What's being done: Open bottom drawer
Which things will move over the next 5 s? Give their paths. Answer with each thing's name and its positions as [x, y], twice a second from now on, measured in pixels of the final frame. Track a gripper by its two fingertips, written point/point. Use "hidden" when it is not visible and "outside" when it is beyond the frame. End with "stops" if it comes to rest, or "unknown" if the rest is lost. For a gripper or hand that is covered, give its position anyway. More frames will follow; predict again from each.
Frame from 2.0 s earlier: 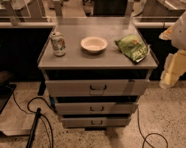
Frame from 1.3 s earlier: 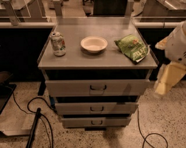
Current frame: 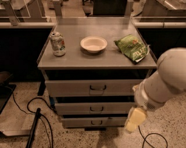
white robot gripper with yellow fingers: [133, 88]/[127, 132] [128, 100]/[121, 140] [124, 113]/[115, 147] [119, 119]/[110, 147] [114, 127]/[105, 147] [113, 127]/[103, 147] [111, 126]/[99, 147] [109, 125]/[96, 147] [110, 125]/[96, 147] [111, 125]/[96, 147] [112, 125]/[97, 147]

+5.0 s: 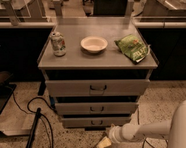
white robot gripper with yellow fingers: [112, 125]/[97, 147] [110, 123]/[96, 145] [110, 121]/[96, 143] [110, 119]/[96, 139] [111, 116]/[97, 135] [111, 115]/[97, 134] [113, 116]/[99, 133] [113, 115]/[99, 132] [113, 116]/[100, 132] [115, 117]/[103, 134] [119, 120]/[106, 138]

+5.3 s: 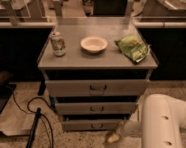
gray drawer with black handle: [96, 124] [96, 124] [96, 124] [96, 124] [96, 124] [96, 125] [96, 126] [96, 127] stops
white robot gripper with yellow fingers: [121, 121]/[108, 141] [122, 122]/[109, 141] [119, 120]/[107, 140] [117, 119]/[106, 140] [115, 118]/[105, 140] [115, 119]/[105, 142] [116, 123]/[107, 147] [117, 125]/[108, 147] [118, 126]/[110, 147] [119, 126]/[110, 147] [117, 123]/[109, 146]

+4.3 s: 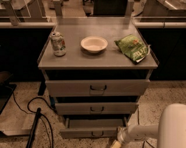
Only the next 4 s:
gray drawer with black handle: [96, 128] [96, 128] [96, 128] [96, 129] [96, 130] [96, 136] stops
white robot gripper with yellow fingers: [119, 127]/[111, 147] [118, 124]/[109, 146] [118, 125]/[110, 146] [119, 127]/[111, 147] [119, 129]/[112, 147] [124, 136]/[117, 147] [124, 137]/[117, 147] [125, 140]/[118, 147] [126, 141]/[119, 147]

